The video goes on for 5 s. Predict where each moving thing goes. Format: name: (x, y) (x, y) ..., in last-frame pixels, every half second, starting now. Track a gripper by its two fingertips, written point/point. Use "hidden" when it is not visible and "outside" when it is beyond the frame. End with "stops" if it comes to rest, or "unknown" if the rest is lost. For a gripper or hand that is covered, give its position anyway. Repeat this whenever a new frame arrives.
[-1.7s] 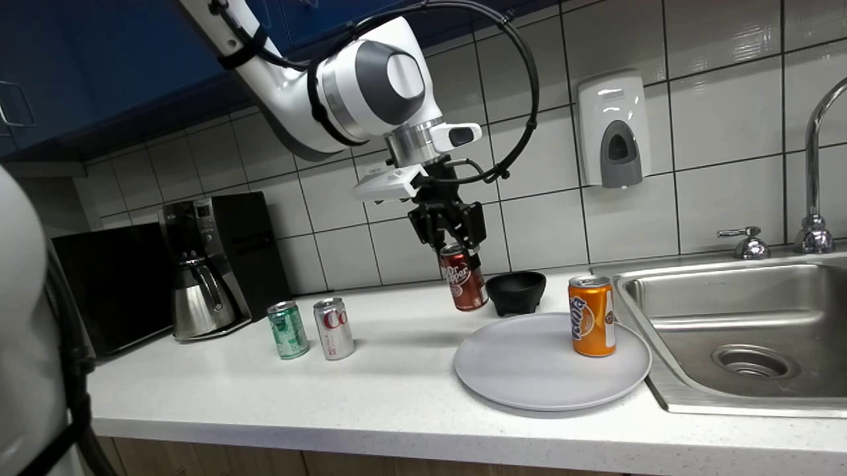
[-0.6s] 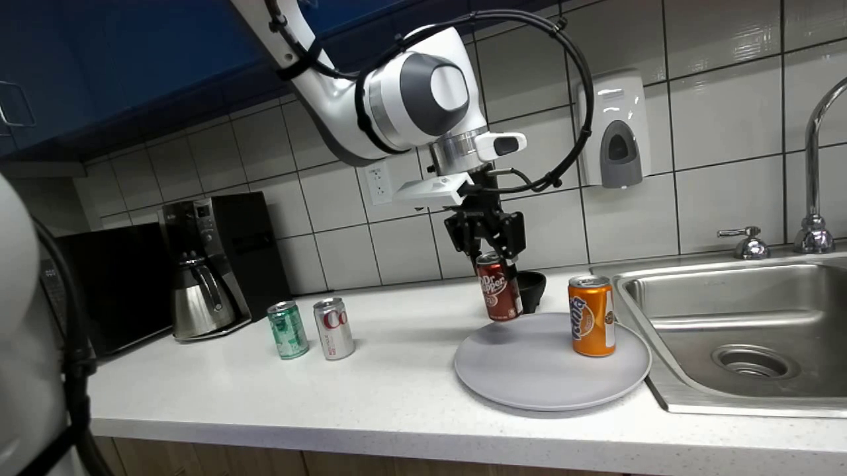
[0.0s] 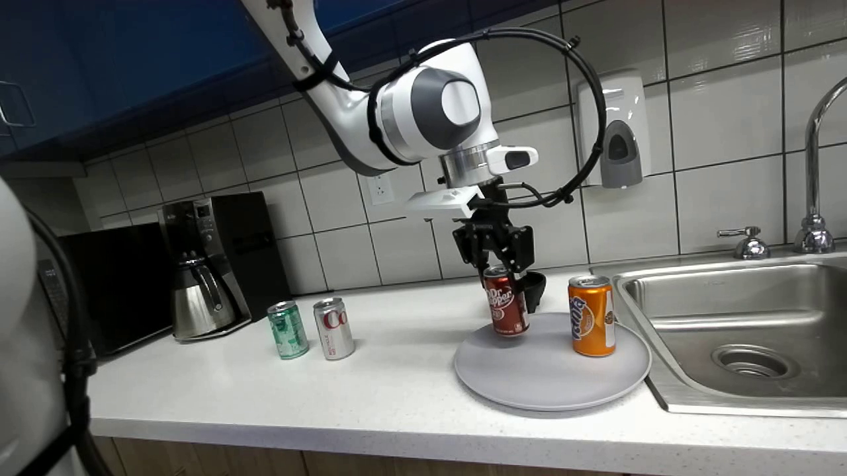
gripper: (518, 292)/(489, 288) (519, 301)/(490, 295) (527, 294)/(483, 287) (521, 275)/(479, 270) (487, 254)/(447, 253) (443, 252)/(406, 251) (403, 253)/(369, 252) (374, 256)/(340, 255) (365, 257)/(332, 256) stops

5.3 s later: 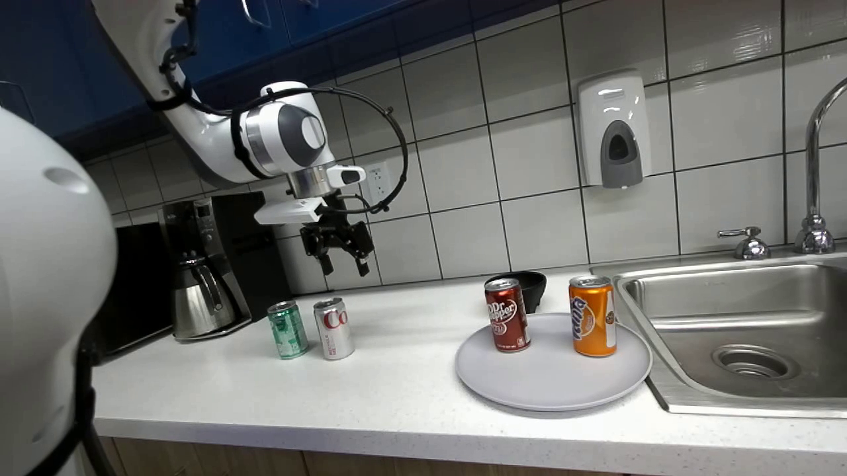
silver Diet Coke can: (333, 329) (333, 329) (333, 329) (333, 329) (333, 329) (333, 329) (333, 329) (333, 329) (332, 319) (335, 302) (346, 298)
gripper: (364, 272)/(330, 272) (353, 282)/(318, 283) (352, 289)/(316, 289) (349, 300)/(313, 300) (347, 304)/(311, 305) (347, 307)/(311, 307) (347, 312)/(313, 312) (343, 315)/(319, 315) (343, 304)/(319, 305) (346, 287)/(321, 288) (355, 283)/(330, 283)

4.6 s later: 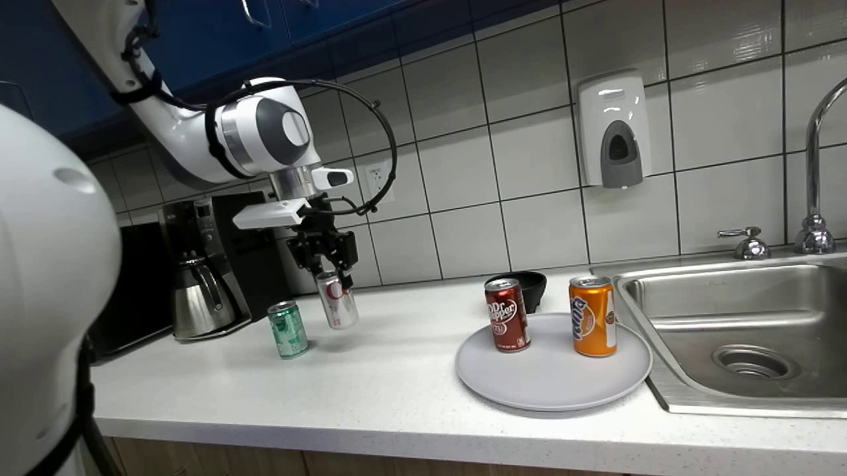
silver Diet Coke can: (336, 299) (348, 298) (360, 298) (377, 293) (404, 281) (430, 277) (454, 281) (479, 289) (503, 298) (526, 304) (548, 317)
gripper: (347, 285)/(323, 286) (357, 283)/(332, 283) (368, 283)/(343, 282) (387, 277)/(362, 274) (416, 265)/(390, 261) (445, 263)/(416, 258) (466, 264)/(436, 258) (494, 274)/(463, 267) (517, 284)/(486, 275) (542, 292)/(510, 281) (564, 308)/(531, 294)

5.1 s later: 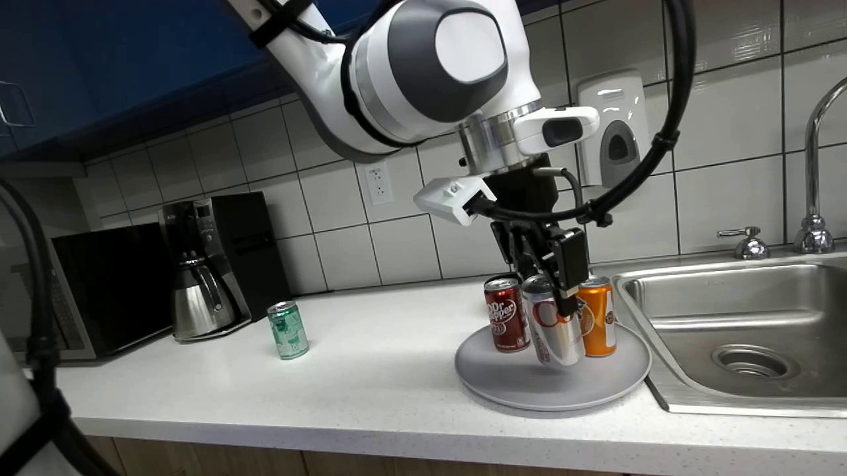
silver Diet Coke can: (553, 321) (566, 332) (579, 342) stops
gripper: (569, 313)/(537, 298) (587, 328)/(554, 311) (605, 320)/(555, 297) (601, 282)/(550, 268) (537, 227)/(492, 225) (463, 217)/(424, 218) (421, 214)/(383, 217) (389, 222)/(351, 227) (355, 231)/(317, 237) (322, 238)/(283, 246) (300, 254)/(258, 260)

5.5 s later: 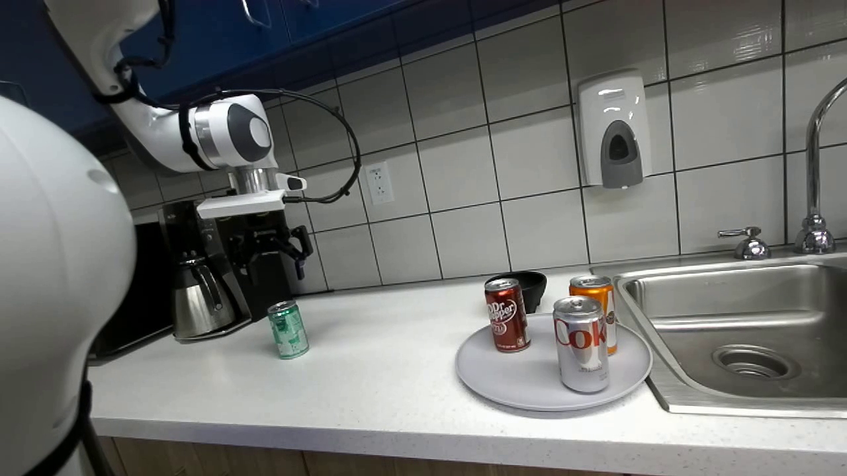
green soda can: (287, 329) (287, 329) (287, 329) (287, 329) (287, 329) (290, 323) (294, 312) (299, 301) (310, 296) (327, 295) (340, 296)
gripper: (300, 277)/(256, 283) (302, 292)/(257, 298) (304, 301)/(259, 308) (306, 306)/(261, 312) (306, 309)/(263, 316) (301, 315)/(271, 319) (303, 308)/(273, 312) (312, 288)/(282, 292) (323, 282)/(292, 287) (340, 279)/(309, 284) (354, 281)/(322, 284)

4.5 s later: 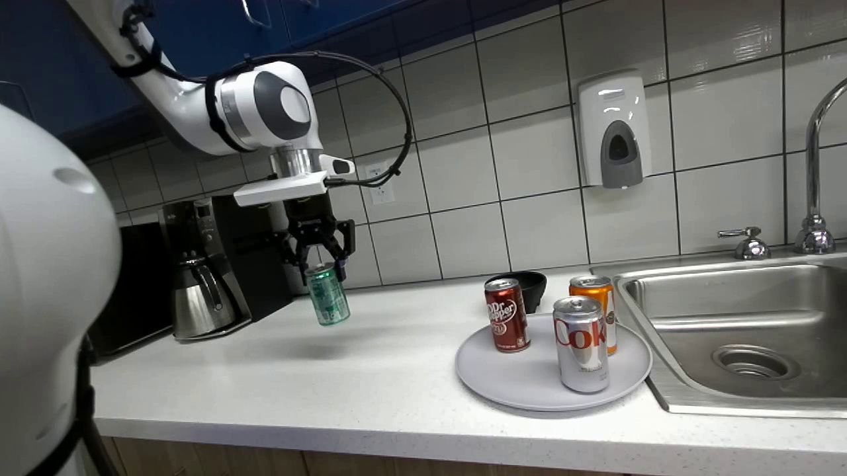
green soda can: (328, 295) (341, 296) (367, 295) (392, 296) (416, 297) (441, 297) (462, 298) (485, 309) (486, 319) (491, 328) (493, 334)
gripper: (341, 279)/(310, 283) (356, 281)/(323, 284) (382, 280)/(348, 281) (409, 281)/(375, 280) (437, 281)/(402, 279) (457, 282)/(424, 279) (480, 282)/(447, 278) (500, 295)/(467, 291) (502, 308)/(469, 302) (506, 314)/(473, 307) (512, 324)/(478, 316)

